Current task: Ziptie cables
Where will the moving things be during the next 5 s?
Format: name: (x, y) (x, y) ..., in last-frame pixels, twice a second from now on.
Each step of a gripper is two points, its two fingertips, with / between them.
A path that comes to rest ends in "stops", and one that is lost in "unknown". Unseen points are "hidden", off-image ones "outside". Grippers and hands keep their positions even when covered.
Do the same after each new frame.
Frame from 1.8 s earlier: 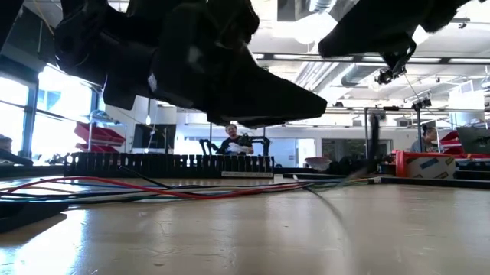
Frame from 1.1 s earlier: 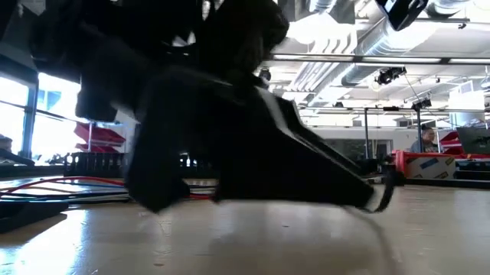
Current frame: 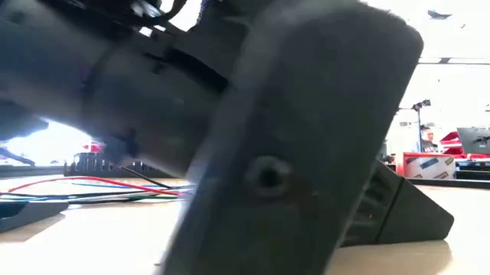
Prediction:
black zip tie: hidden hidden hidden (402, 189) (402, 178) (377, 159) (342, 142) (355, 165) (364, 183) (346, 145) (340, 134)
robot's left gripper: (399, 231)/(431, 254) (377, 232)/(404, 254) (369, 237)/(379, 245) (432, 139)/(433, 139) (444, 121)/(445, 121) (449, 123)/(449, 123) (449, 123)/(449, 122) (444, 128)/(451, 125) (394, 81)/(395, 81) (376, 37)/(376, 36) (373, 39)/(374, 39)
robot's right gripper: outside outside outside outside (458, 209)/(413, 192) (415, 192)/(402, 187) (416, 179)/(393, 171) (411, 178)/(411, 178) (436, 205)/(394, 189) (367, 118)/(344, 111) (337, 118)/(328, 115)

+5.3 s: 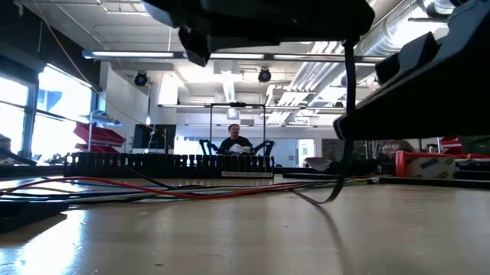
black zip tie: (346, 153) (345, 157) (341, 157) (344, 157) (349, 169) (329, 169) (325, 182) (321, 186) (321, 189) (321, 193) (325, 188)
robot's left gripper: (356, 29)/(365, 23) (331, 95)/(361, 85) (350, 95)/(362, 91) (361, 67)/(361, 67) (371, 112)/(371, 112) (334, 143)/(334, 143) (343, 164)/(343, 164) (341, 160)/(341, 160) (348, 161)/(348, 161) (345, 165)/(345, 165) (331, 101)/(331, 101)
robot's right gripper: (338, 132)/(338, 132) (337, 130)/(337, 130) (337, 130)/(337, 130) (341, 132)/(341, 132) (349, 146)/(346, 146) (409, 101)/(376, 112) (284, 146)/(291, 148) (287, 171)/(296, 179) (272, 190)/(278, 195) (280, 199)/(281, 200) (279, 177)/(279, 177)

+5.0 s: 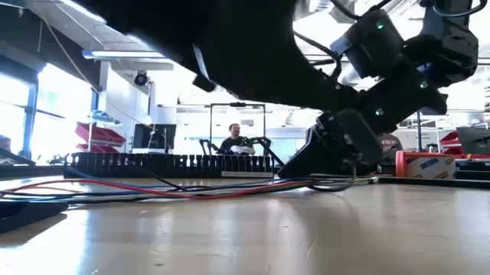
black zip tie: (325, 188) (308, 178) (314, 181) (325, 188) (328, 192) (325, 186) hidden (348, 183) hidden (364, 195) (360, 189)
robot's left gripper: (331, 101)/(331, 101) (311, 117)/(311, 117) (301, 102)/(301, 102) (302, 160)/(306, 163) (358, 176)/(373, 191) (303, 155)/(301, 174) (340, 185)/(351, 204) (350, 196)/(362, 203) (368, 186)/(384, 196) (368, 186)/(382, 194) (369, 168)/(369, 168)
robot's right gripper: (279, 177)/(279, 177) (258, 143)/(258, 143) (264, 138)/(264, 138) (270, 135)/(270, 135) (289, 164)/(289, 164) (291, 169)/(291, 169) (285, 163)/(285, 163) stops

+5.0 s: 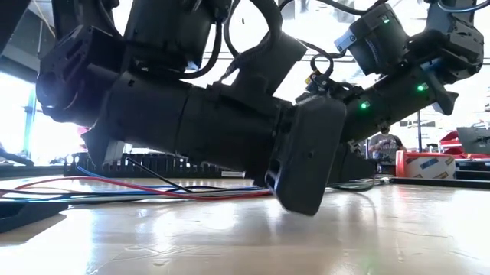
black zip tie: (360, 189) (348, 188) (364, 186) (358, 177) (361, 170) (368, 169) (375, 170) (387, 174) (377, 157) (389, 157) (393, 159)
bundle of multicoloured cables: (195, 191) (199, 191) (203, 191) (209, 191) (211, 191) (215, 191) (219, 191) (222, 191) (224, 191) stops
robot's left gripper: (369, 168)/(369, 168) (396, 147)/(396, 147) (393, 127)/(393, 127) (375, 108)/(375, 108) (379, 98)/(379, 98) (382, 117)/(382, 117) (382, 117)/(382, 117) (382, 120)/(382, 120) (390, 80)/(390, 80) (397, 89)/(397, 89) (398, 96)/(398, 96)
robot's right gripper: (282, 162)/(282, 162) (293, 170)/(293, 170) (307, 168)/(307, 168) (320, 151)/(320, 151) (330, 144)/(330, 144) (330, 148)/(330, 148) (344, 145)/(344, 145) (344, 161)/(344, 161) (347, 154)/(347, 154) (353, 154)/(353, 154) (354, 147)/(354, 147)

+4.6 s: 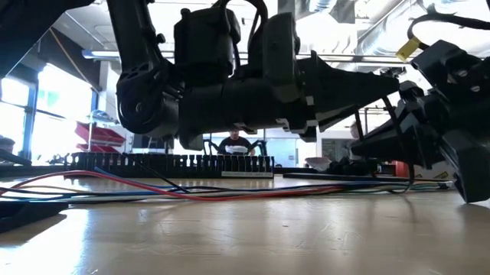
black zip tie: (392, 157) (394, 159) (397, 160) (398, 158) (394, 157) (386, 152) (376, 144) (369, 143) (368, 149) (372, 151) (373, 147)
bundle of multicoloured cables: (225, 191) (228, 191) (232, 191) stops
robot's left gripper: (398, 89)/(398, 89) (398, 96)/(398, 96) (398, 100)/(398, 100) (399, 101)/(399, 101) (399, 101)/(399, 101) (399, 100)/(399, 100) (390, 104)/(390, 104) (386, 118)/(386, 118) (386, 124)/(386, 124) (388, 127)/(388, 127) (391, 122)/(391, 122)
robot's right gripper: (352, 151)/(352, 151) (354, 147)/(354, 147) (360, 141)/(360, 141) (359, 140)/(359, 140) (357, 136)/(357, 136) (354, 129)/(354, 129) (351, 118)/(351, 118) (343, 114)/(343, 114) (347, 116)/(347, 116) (339, 137)/(338, 133) (340, 143)/(337, 129)

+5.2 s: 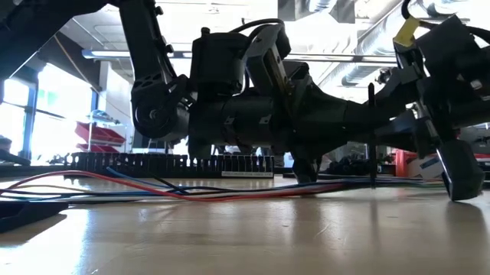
black zip tie: (372, 145) (373, 147) (374, 148) (374, 149) (374, 149) (377, 152) (379, 157) (357, 150) (346, 148) (342, 152) (339, 155)
bundle of multicoloured cables: (234, 190) (235, 191) (235, 191) (235, 192) (235, 192) (235, 192) (233, 192) (222, 191) (217, 191) stops
robot's left gripper: (391, 122)/(391, 122) (391, 122)/(391, 122) (389, 125)/(389, 125) (391, 124)/(391, 124) (391, 123)/(391, 123) (388, 125)/(388, 125) (396, 136)/(396, 136) (376, 128)/(376, 128) (366, 115)/(366, 115) (361, 131)/(361, 131) (359, 133)/(359, 133)
robot's right gripper: (344, 140)/(342, 129) (346, 135)/(346, 135) (340, 134)/(340, 134) (354, 142)/(351, 130) (354, 137)/(354, 136) (351, 135)/(351, 135) (371, 169)/(362, 152) (391, 117)/(375, 114) (415, 92)/(403, 112) (374, 116)/(374, 126) (357, 116)/(364, 116)

